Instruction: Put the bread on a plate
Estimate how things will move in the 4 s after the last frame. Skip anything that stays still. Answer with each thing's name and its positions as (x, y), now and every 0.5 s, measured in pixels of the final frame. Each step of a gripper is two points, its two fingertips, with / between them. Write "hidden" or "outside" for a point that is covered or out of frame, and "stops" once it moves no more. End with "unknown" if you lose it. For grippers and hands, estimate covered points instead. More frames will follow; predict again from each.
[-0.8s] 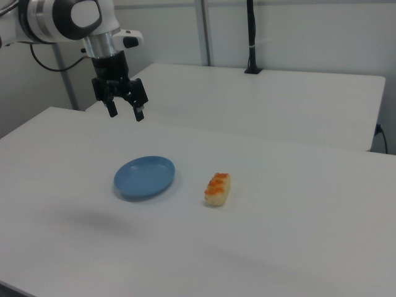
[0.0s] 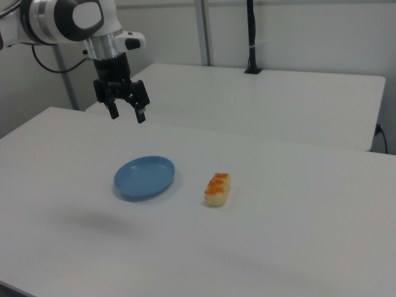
bread with orange topping: (217, 189) (217, 189) (217, 189) (209, 187) (182, 180) (156, 173) (143, 170) stops
gripper: (142, 122)/(118, 118) (166, 128)/(139, 126) (215, 168)/(188, 165) (230, 191)/(205, 188) (222, 183)/(210, 181) (164, 171)/(154, 168) (154, 176)/(143, 172) (157, 167)/(138, 161) (140, 140)/(118, 137)

